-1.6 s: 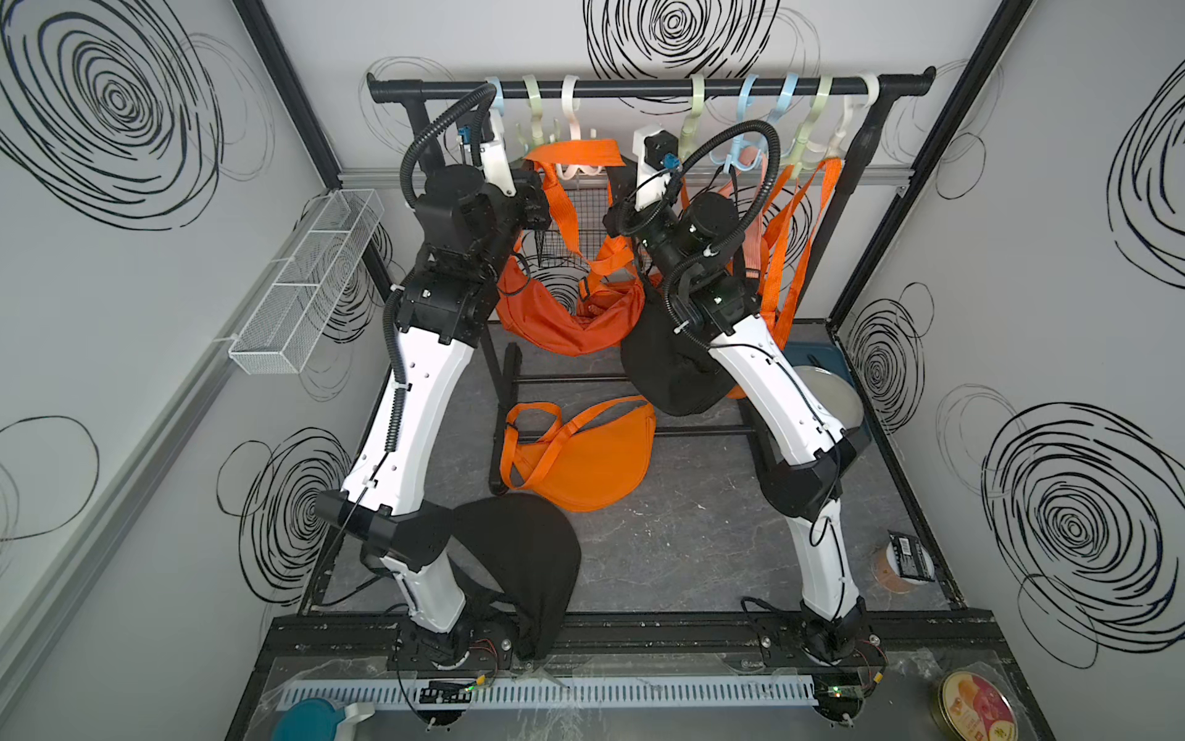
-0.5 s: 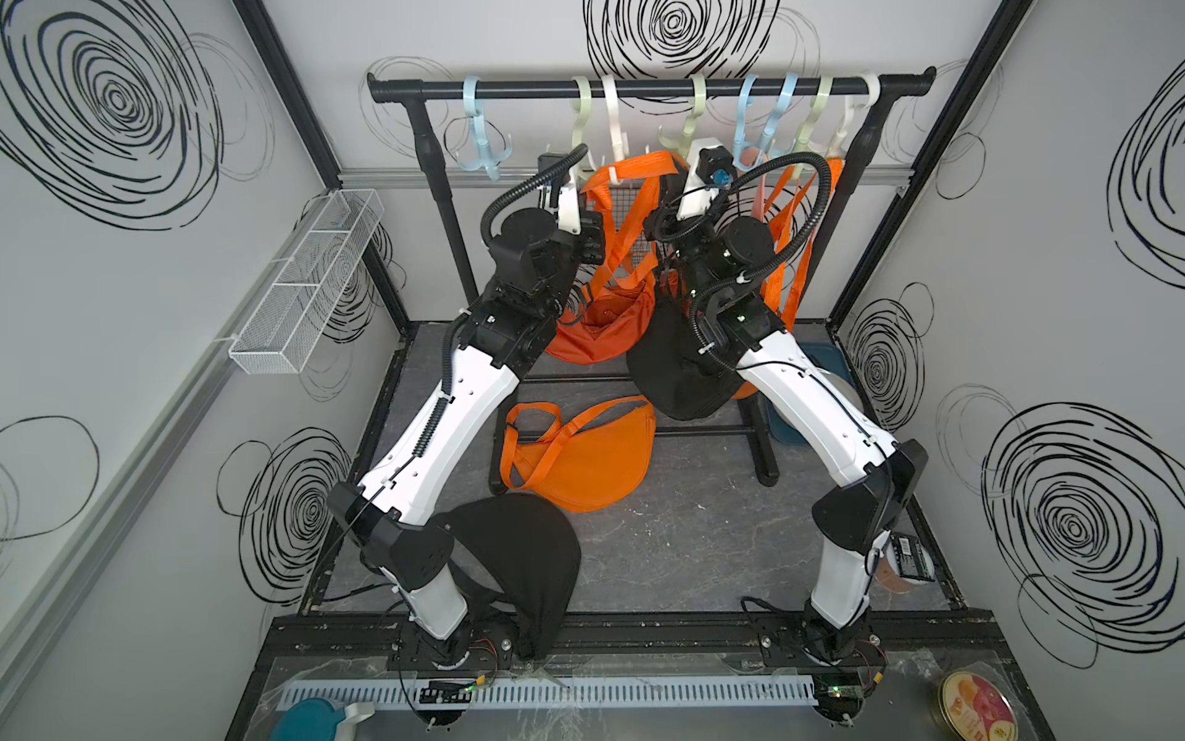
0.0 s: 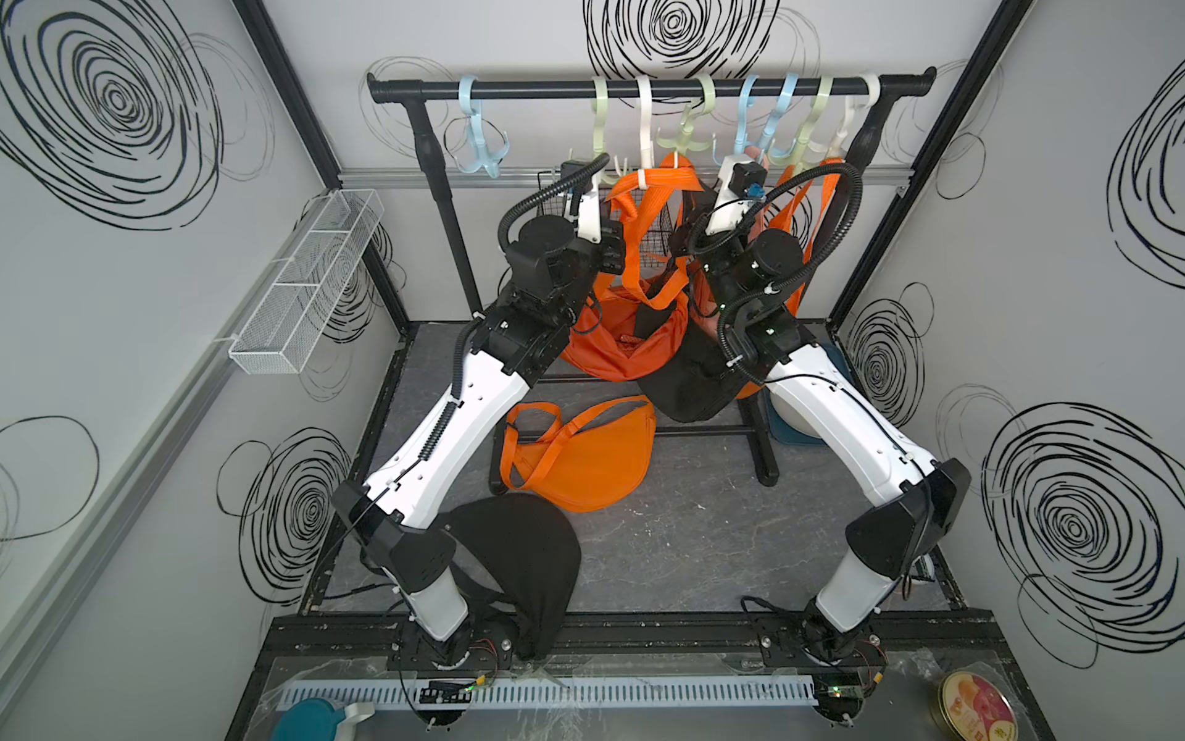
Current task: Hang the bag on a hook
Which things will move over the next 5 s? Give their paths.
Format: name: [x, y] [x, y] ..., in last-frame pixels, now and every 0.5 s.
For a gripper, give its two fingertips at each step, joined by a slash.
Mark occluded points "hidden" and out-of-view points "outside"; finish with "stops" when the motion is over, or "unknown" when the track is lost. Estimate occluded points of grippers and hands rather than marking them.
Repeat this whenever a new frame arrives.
dark orange bag: [628, 309] [644, 308] [664, 311] [688, 327] stops
white hook: [646, 137] [681, 136] [711, 136] [718, 139] [706, 138] stops
pale green hook: [693, 122] [717, 124] [738, 126] stops
light blue hook: [743, 126] [764, 125] [783, 124] stops
black crescent bag: [694, 356] [703, 354] [716, 355] [744, 369] [741, 370] [730, 365] stops
left gripper: [609, 202]/[615, 207] [613, 221]/[618, 242] [612, 253]/[617, 285] [579, 325]/[594, 347] [515, 358]/[546, 375] [498, 388]/[513, 428] [478, 387]/[496, 430] [481, 389]/[500, 431] [489, 394]/[508, 434] [496, 398]/[517, 437] [522, 407]/[552, 423]
right gripper: [687, 195]/[693, 191] [711, 193]/[717, 189] [736, 199]/[744, 188] [752, 235]/[759, 201] [704, 310]/[695, 274] [630, 433]/[620, 403] [564, 475]/[576, 456] [547, 469]/[556, 453] [541, 447]/[548, 436] [535, 424]/[541, 419] [563, 373]/[568, 369]

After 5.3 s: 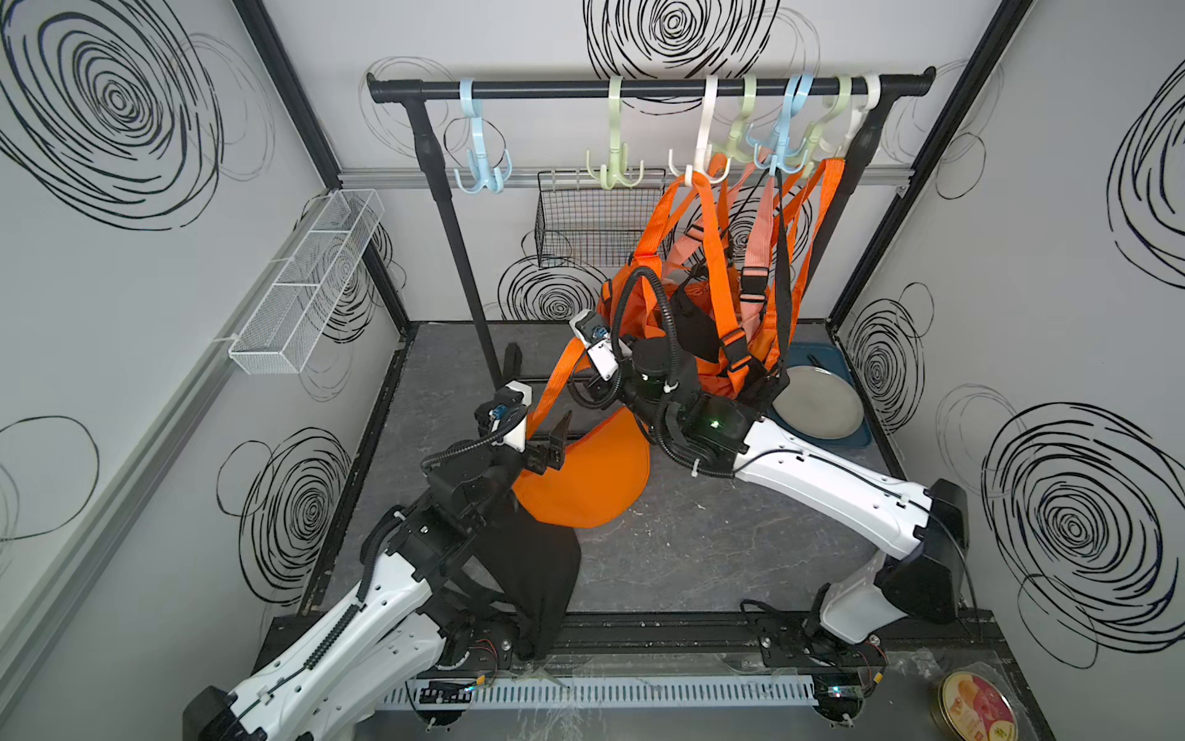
bright orange bag: [583, 459] [571, 431] [577, 414] [584, 371] [591, 331] [601, 319] [609, 319] [622, 333] [646, 352] [634, 352] [631, 350]
pale green hook: [617, 143] [617, 143] [617, 143] [617, 143] [617, 143] [619, 142] [621, 138] [660, 139] [686, 139] [676, 141] [676, 141]
white hook: [704, 139] [704, 139] [704, 139] [704, 139] [704, 139] [704, 139] [704, 139] [711, 138] [733, 135] stops
left gripper: [535, 411]/[570, 415] [533, 400]/[541, 403] [548, 358]/[555, 359] [552, 258]/[559, 259] [565, 189]/[572, 191] [578, 177]/[586, 179] [581, 181]/[589, 183] [606, 213]/[613, 215] [616, 230]/[626, 232] [596, 289]/[624, 292] [470, 365]/[495, 409]
right gripper: [578, 346]/[583, 343] [601, 327]/[607, 323] [624, 280]/[630, 275] [632, 224]/[638, 218] [636, 189]/[642, 183] [647, 178]/[652, 173] [660, 175]/[666, 169] [681, 182]/[692, 175] [701, 210]/[707, 197] [683, 284]/[673, 243] [576, 418]/[601, 424]

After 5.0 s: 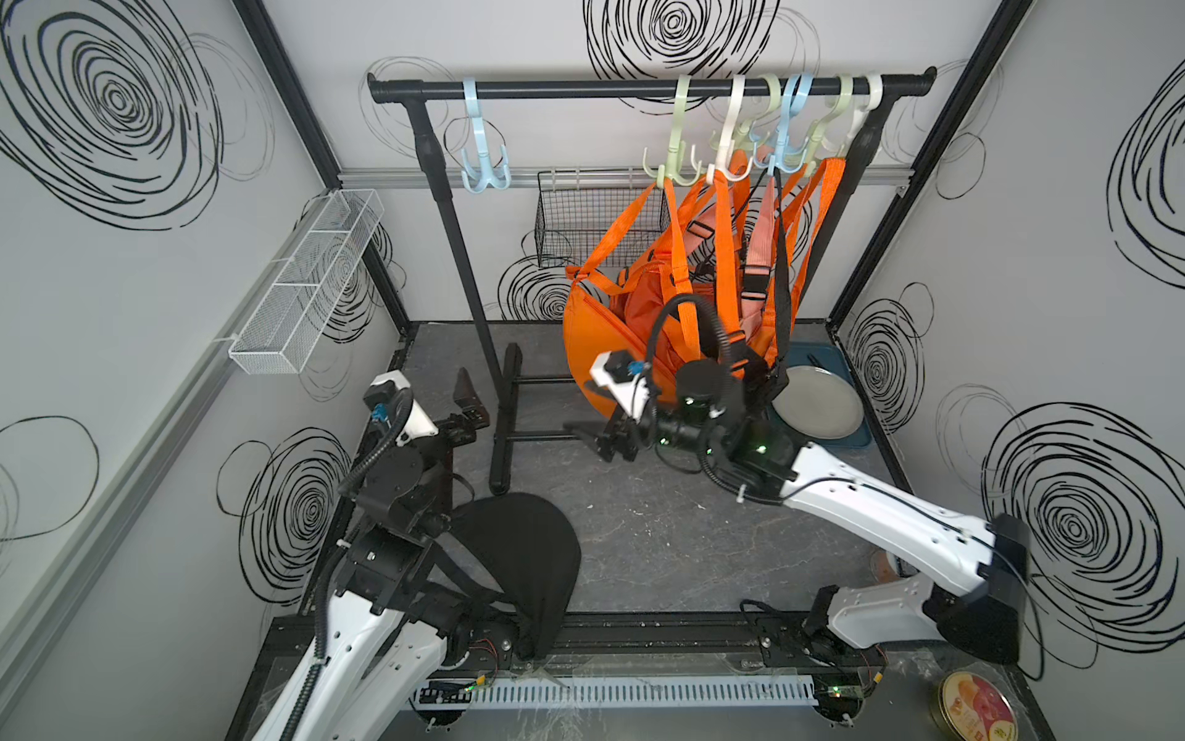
black sling bag: [513, 559] [513, 559] [513, 559] [511, 556] [515, 526] [540, 498] [565, 472] [568, 458] [568, 456] [543, 366] [529, 298]
left gripper: [461, 371]/[485, 417] [398, 385]/[442, 426] [392, 385]/[438, 425] [391, 385]/[438, 424] [432, 379]/[465, 426] [472, 381]/[525, 417] [524, 389]/[559, 426] [511, 393]/[518, 398] [509, 393]/[517, 396] [483, 299]/[490, 302] [458, 201]/[466, 205]
right gripper: [568, 428]/[596, 437] [509, 550]/[518, 530] [480, 583]/[488, 567] [480, 579]/[486, 571] [517, 487]/[522, 482] [538, 415]/[543, 409] [544, 385]/[550, 380] [552, 380]/[557, 374] [565, 367]/[570, 361] [557, 258]/[562, 253] [555, 201]/[561, 195]

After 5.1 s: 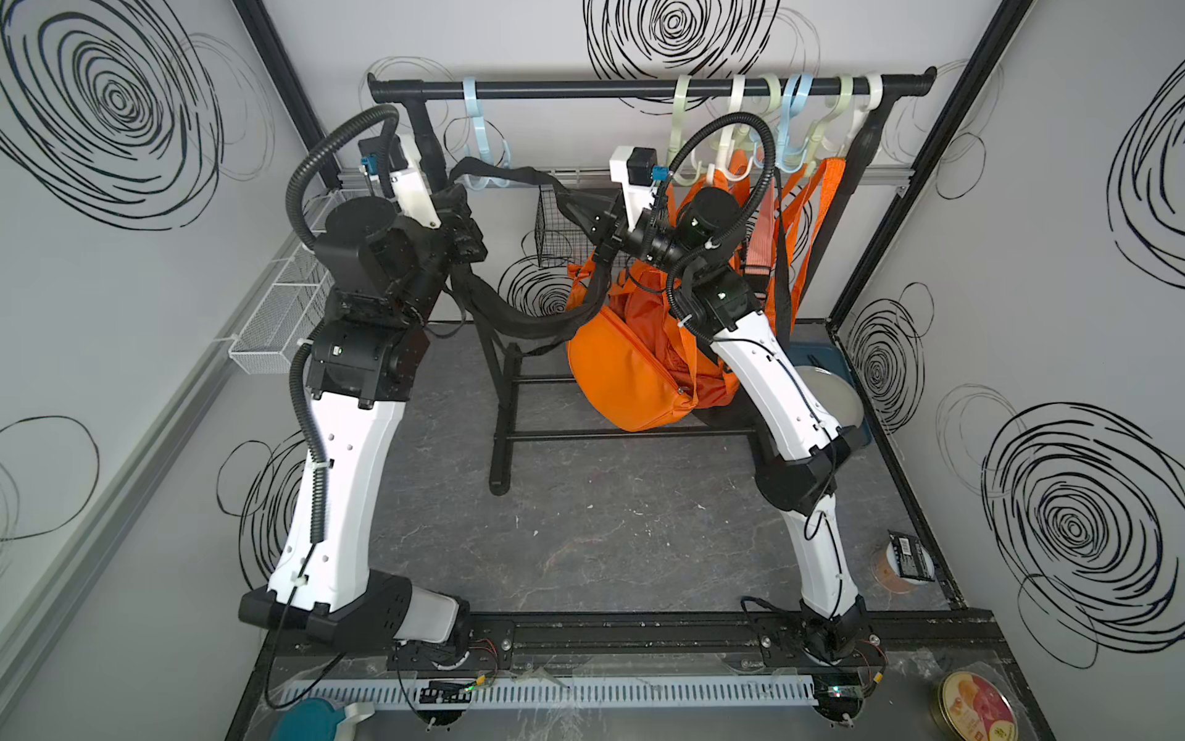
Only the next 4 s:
bright orange bag: [631, 350] [628, 348] [622, 344] [613, 333] stops
black sling bag: [528, 287] [530, 298] [534, 313] [530, 325] [530, 314] stops
light blue hook: [481, 143] [484, 141] [491, 139] [508, 141] stops
pale green hook: [676, 141] [674, 141] [669, 141] [656, 141] stops
left gripper: [454, 182]/[461, 185] [477, 195]/[484, 199] [498, 215]/[505, 219] [504, 225]/[517, 226] [501, 247]/[531, 240] [489, 347]/[521, 349] [482, 402]/[505, 410] [479, 407]/[500, 415] [477, 411]/[498, 419]
right gripper: [556, 196]/[561, 191] [555, 203]/[561, 197] [557, 217]/[562, 210] [550, 253]/[561, 239] [562, 272]/[602, 252] [704, 330]/[747, 294] [797, 427]/[808, 410] [784, 431]/[797, 417] [774, 433]/[789, 422]

